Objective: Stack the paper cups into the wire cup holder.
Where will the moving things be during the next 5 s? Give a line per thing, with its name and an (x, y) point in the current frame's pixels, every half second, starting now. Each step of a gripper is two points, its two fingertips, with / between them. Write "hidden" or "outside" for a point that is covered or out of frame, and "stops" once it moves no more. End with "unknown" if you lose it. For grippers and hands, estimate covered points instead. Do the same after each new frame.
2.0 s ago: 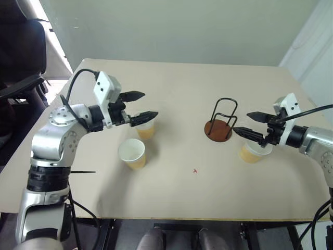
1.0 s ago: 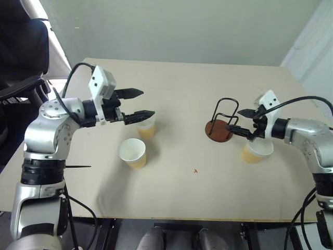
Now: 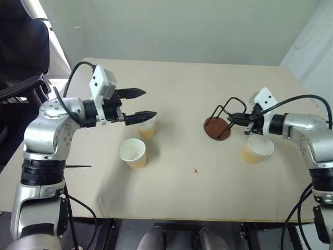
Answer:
wire cup holder with wooden base: (224, 120) (212, 134) (201, 147) (198, 153) stops
yellow and white paper cup: (257, 149) (257, 149) (257, 149) (257, 149) hidden hidden (257, 149) (257, 149) (257, 149) (256, 148) (253, 141)
left gripper: (146, 93)/(157, 113) (154, 105)/(159, 128) (161, 117)/(161, 143) (162, 129)/(160, 158) (162, 132)/(159, 160) (161, 133)/(159, 160) (162, 127)/(161, 155) (162, 123)/(162, 150) (162, 122)/(162, 149) (161, 122)/(161, 149) (157, 120)/(158, 146)
right gripper: (228, 116)/(227, 119) (218, 131)/(218, 133) (209, 146)/(208, 148) (207, 152)/(206, 155) (208, 155)/(208, 159) (208, 148)/(211, 171) (242, 127)/(236, 153) (259, 130)/(252, 157) (258, 139)/(255, 160) (255, 144)/(254, 157) (253, 145)/(249, 150)

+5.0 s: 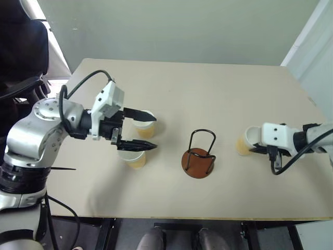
yellow and white paper cup: (252, 141) (231, 120) (221, 130) (214, 140) (206, 149) (201, 154) stops
yellow and white paper cup: (132, 154) (132, 154) (132, 154) (132, 154) (132, 154) (132, 154) (132, 154) (131, 153) (131, 150) (134, 142) (138, 134)
left gripper: (157, 120)/(158, 146) (156, 115)/(156, 140) (158, 114)/(158, 139) (159, 114)/(158, 139) (150, 116)/(150, 143) (136, 124)/(135, 152) (125, 137)/(121, 166) (125, 146)/(119, 174) (128, 146)/(123, 169) (132, 141)/(129, 156) (135, 136)/(136, 143)
right gripper: (253, 145)/(249, 150) (235, 128)/(230, 135) (225, 137)/(221, 145) (219, 145)/(216, 152) (211, 118)/(208, 134) (213, 104)/(210, 125) (220, 111)/(220, 134) (220, 112)/(221, 135) (222, 113)/(222, 135) (225, 115)/(224, 136) (227, 117)/(226, 137)

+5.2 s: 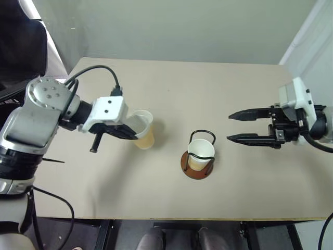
yellow and white paper cup: (139, 132) (161, 126) (182, 122) (198, 122) (202, 128) (205, 134) (203, 141) (203, 149) stops
left gripper: (136, 134)/(138, 139) (156, 126)/(158, 132) (176, 121)/(177, 128) (191, 122)/(192, 129) (197, 129)/(197, 135) (199, 136)/(199, 141) (203, 134)/(197, 146) (203, 117)/(190, 142) (159, 102)/(155, 127) (153, 107)/(148, 130) (146, 113)/(142, 133)
right gripper: (228, 117)/(226, 137) (231, 123)/(230, 144) (233, 127)/(231, 148) (234, 126)/(232, 148) (234, 126)/(231, 147) (234, 125)/(231, 146) (234, 122)/(231, 144) (234, 118)/(229, 138) (231, 110)/(226, 130) stops

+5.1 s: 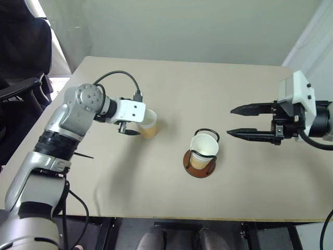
yellow and white paper cup: (146, 124) (146, 124) (158, 117) (184, 94) (196, 100) (204, 114) (207, 124) (206, 129) (203, 132) (202, 136) (203, 140)
left gripper: (145, 114)/(140, 134) (147, 125)/(147, 136) (158, 122)/(160, 127) (180, 101)/(186, 111) (190, 105)/(195, 117) (198, 118)/(202, 130) (201, 127)/(205, 138) (200, 131)/(203, 142) (198, 135)/(200, 145) (185, 125)/(187, 138) (149, 101)/(160, 115)
right gripper: (230, 111)/(226, 132) (230, 112)/(227, 132) (231, 114)/(227, 133) (232, 117)/(228, 136) (259, 118)/(252, 144) (267, 122)/(259, 153) (261, 117)/(254, 152) (259, 114)/(252, 150) (259, 112)/(251, 147) (259, 110)/(249, 141) (261, 104)/(248, 126)

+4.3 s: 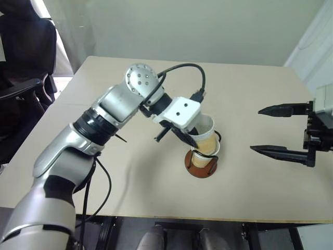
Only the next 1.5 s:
yellow and white paper cup: (202, 134) (203, 139) (203, 143) (204, 145)
left gripper: (199, 134)/(198, 148) (164, 110)/(171, 124) (128, 86)/(144, 100) (91, 74)/(114, 84)
right gripper: (258, 113)/(250, 147) (260, 106)/(249, 132) (263, 100)/(247, 117) (266, 99)/(248, 109)

